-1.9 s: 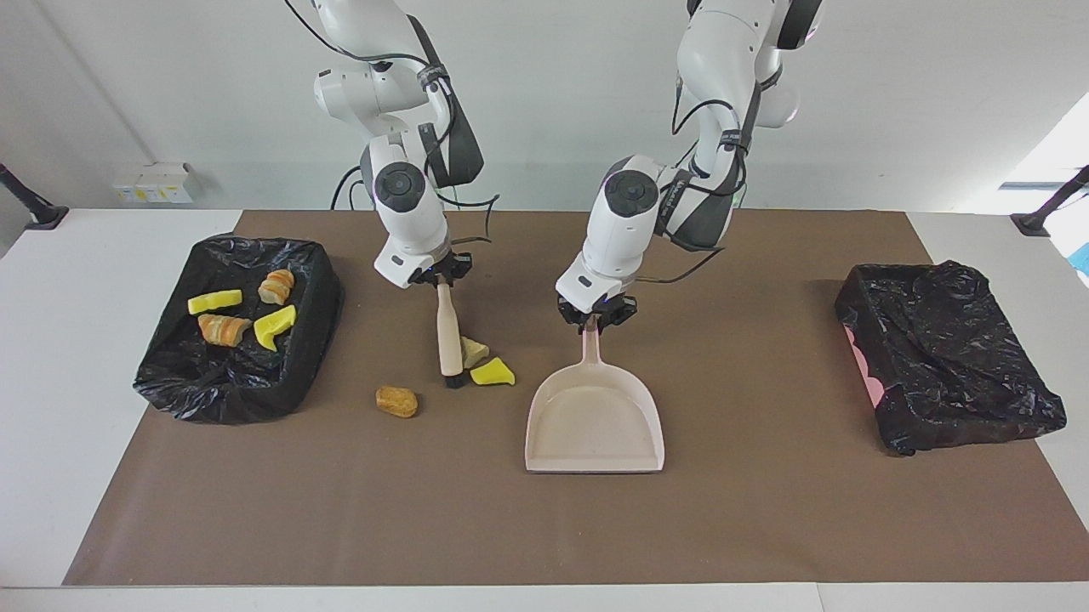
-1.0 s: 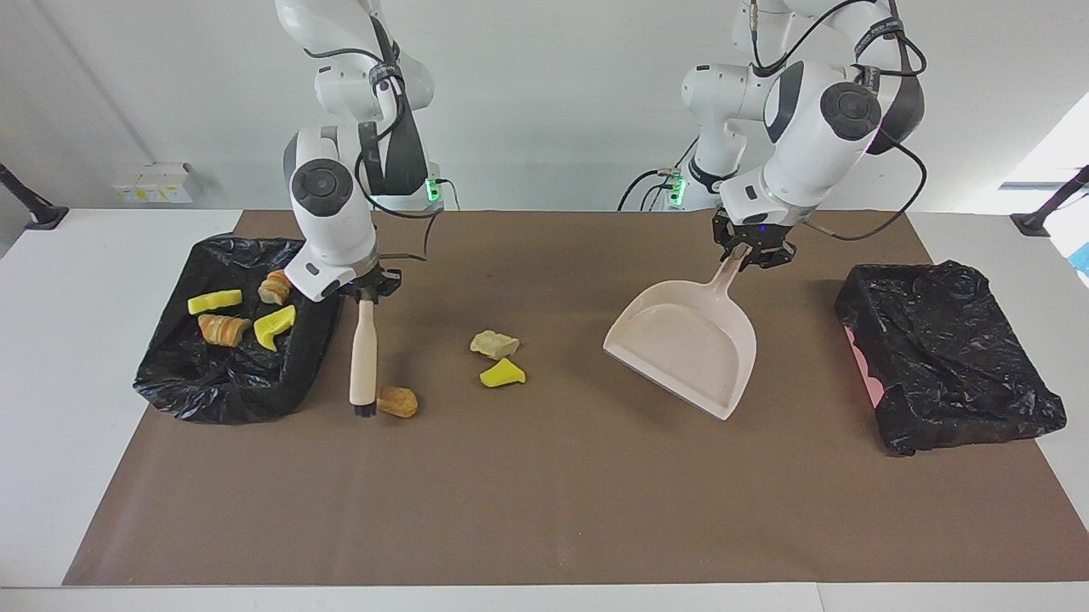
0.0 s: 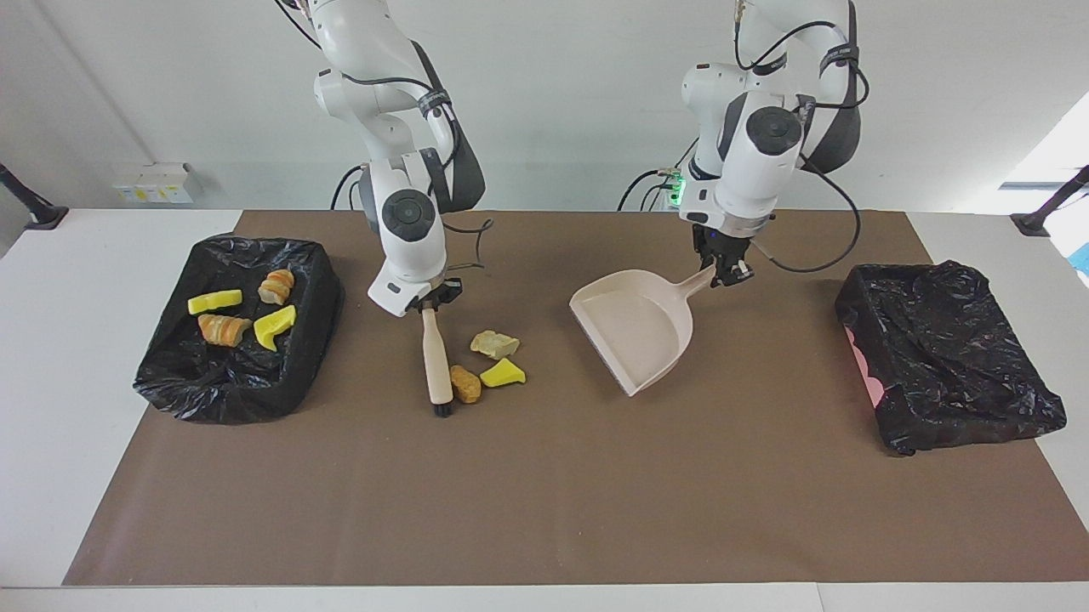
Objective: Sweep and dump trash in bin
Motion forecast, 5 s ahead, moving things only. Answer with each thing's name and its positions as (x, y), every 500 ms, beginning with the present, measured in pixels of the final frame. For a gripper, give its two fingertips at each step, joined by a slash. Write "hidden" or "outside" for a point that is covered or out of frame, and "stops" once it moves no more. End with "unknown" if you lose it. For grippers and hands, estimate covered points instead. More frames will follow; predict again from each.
beige dustpan: (636, 326) (606, 336) (601, 340) (603, 341) (605, 346) (613, 354) (654, 370) (753, 353) (878, 337) (1011, 319) (1017, 299)
beige hand brush: (436, 360) (460, 348) (506, 333) (557, 317) (559, 300) (542, 276) (553, 254) (584, 248) (590, 252) (594, 245) (594, 242)
orange-brown nugget: (465, 384) (485, 377) (523, 369) (566, 359) (586, 356) (599, 366) (638, 382) (732, 369) (857, 358) (997, 346) (986, 323)
yellow sponge piece: (502, 374) (518, 369) (551, 359) (588, 348) (608, 348) (619, 356) (659, 372) (754, 355) (877, 340) (1012, 323) (1011, 309)
pale yellow food scrap: (493, 343) (498, 343) (537, 332) (588, 318) (602, 319) (607, 329) (639, 346) (723, 328) (833, 318) (960, 312) (971, 290)
robot's left gripper: (704, 274)/(714, 286) (661, 283)/(670, 293) (664, 287)/(674, 297) (665, 287)/(675, 297) (664, 289)/(675, 299) (663, 291)/(675, 300) (694, 297)/(709, 304) (776, 266)/(793, 272) (874, 247)/(894, 251) (977, 232)/(997, 232) (1030, 211)/(1053, 214)
robot's right gripper: (422, 310)/(434, 308) (449, 301)/(460, 300) (498, 290)/(509, 288) (551, 272)/(563, 270) (554, 256)/(565, 254) (532, 229)/(544, 228) (541, 211)/(553, 210) (572, 213)/(583, 212) (575, 221)/(591, 221) (569, 220)/(608, 219) (550, 239)/(593, 241)

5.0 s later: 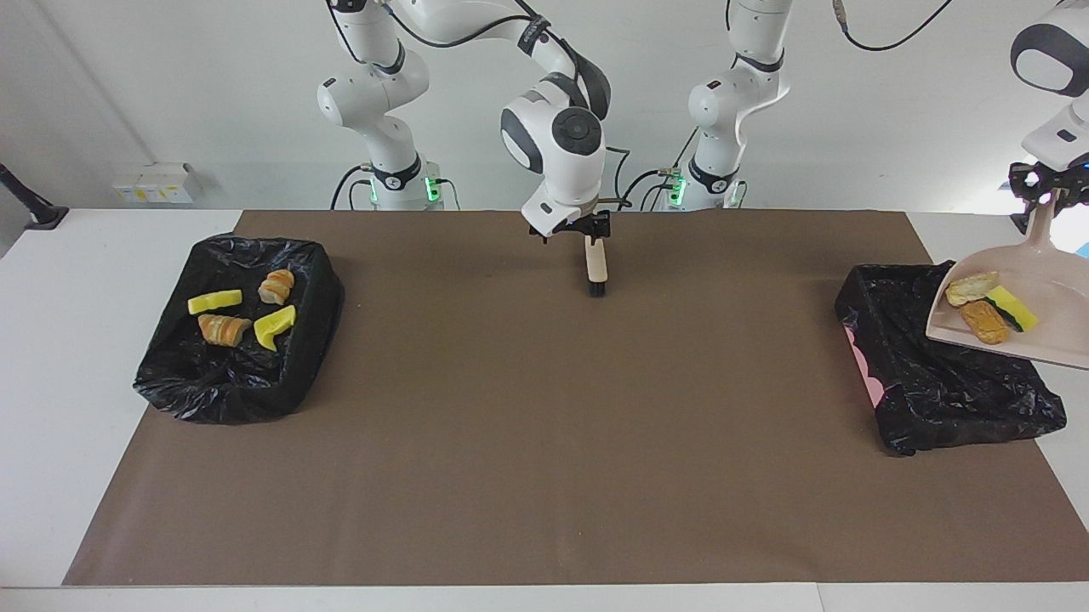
beige dustpan: (1018, 297) (1015, 292) (1021, 286) (1026, 280) (989, 292) (908, 294) (800, 312) (684, 363) (620, 402) (604, 407) (599, 408)
orange-brown nugget: (985, 321) (910, 356) stops
yellow sponge piece: (1011, 308) (956, 342) (951, 348) stops
pale yellow food scrap: (972, 289) (955, 303) (963, 291) (926, 321) hidden (929, 321) stops
robot's left gripper: (1032, 210)/(1054, 213) (1046, 202)/(1069, 206) (1079, 190)/outside outside (1072, 204)/outside (964, 202)/(984, 211) (839, 216)/(859, 224) (683, 275)/(701, 279) (601, 327)/(616, 330) (594, 326)/(609, 328) (592, 330)/(607, 331)
robot's right gripper: (548, 240)/(591, 242) (485, 265)/(535, 263) (377, 287)/(430, 282) (283, 284)/(343, 278) (255, 243)/(316, 242) (261, 230)/(321, 228) stops

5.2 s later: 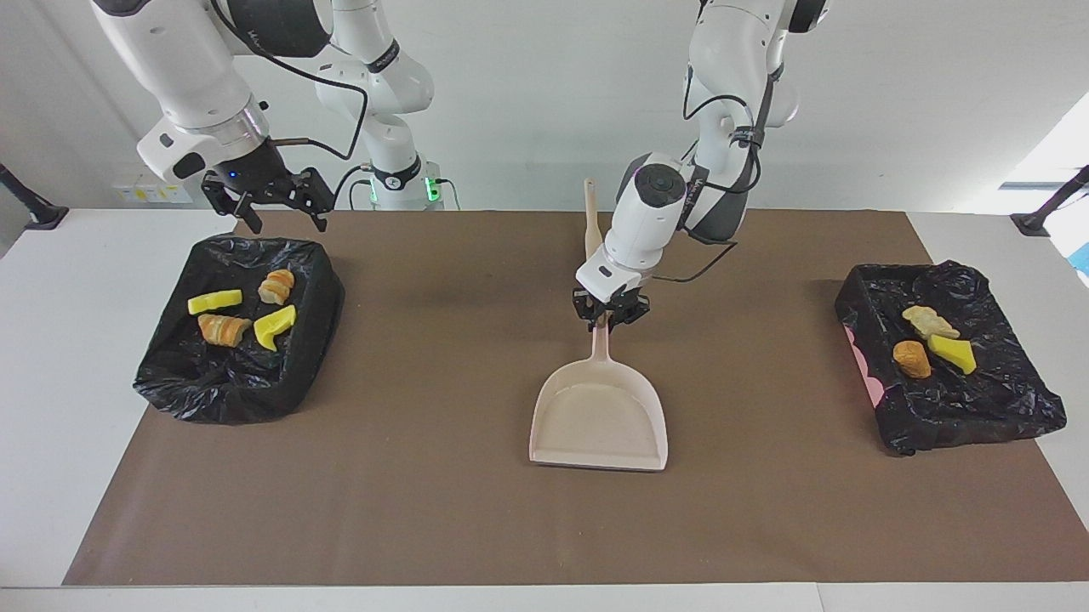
robot's left gripper: (591, 329)/(606, 331) (589, 327)/(604, 329) (580, 327)/(619, 329) (645, 322)/(691, 319) (744, 279)/(793, 281) (808, 254)/(864, 257) (838, 208)/(898, 210) (839, 189)/(899, 189) (836, 187)/(896, 187) (841, 176)/(900, 177) (847, 173)/(906, 174)

